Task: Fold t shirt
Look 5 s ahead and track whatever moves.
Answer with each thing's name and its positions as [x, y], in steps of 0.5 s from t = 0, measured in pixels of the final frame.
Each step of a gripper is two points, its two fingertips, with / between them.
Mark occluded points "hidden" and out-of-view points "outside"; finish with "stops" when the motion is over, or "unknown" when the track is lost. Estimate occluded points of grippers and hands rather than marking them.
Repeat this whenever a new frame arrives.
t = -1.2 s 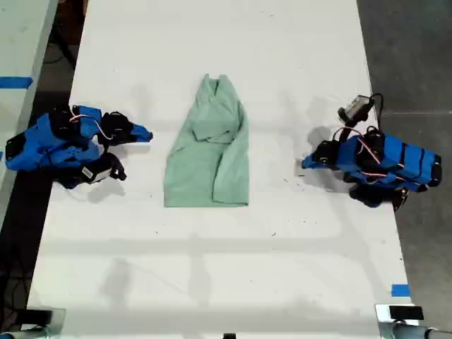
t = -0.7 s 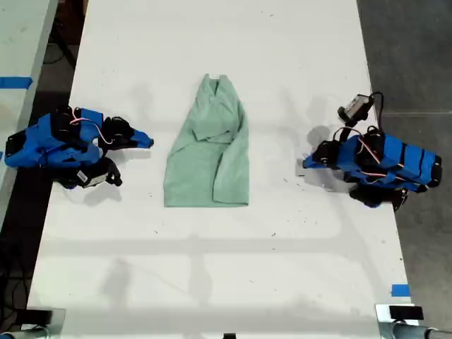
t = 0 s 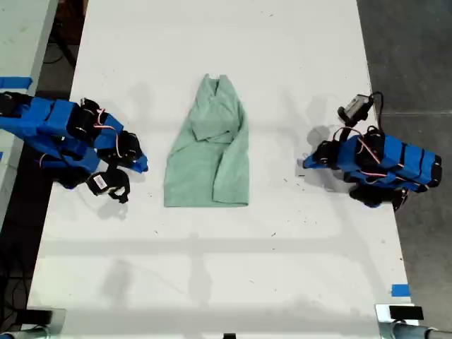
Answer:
robot's left gripper: [152, 168]/[152, 168] [163, 176]/[163, 176] [171, 180]/[161, 180] [173, 178]/[172, 178] [185, 171]/[184, 171] [211, 176]/[211, 176] [221, 184]/[209, 181] [207, 161]/[206, 161] [152, 110]/[152, 111] [153, 127]/[153, 127] [154, 129]/[154, 129]

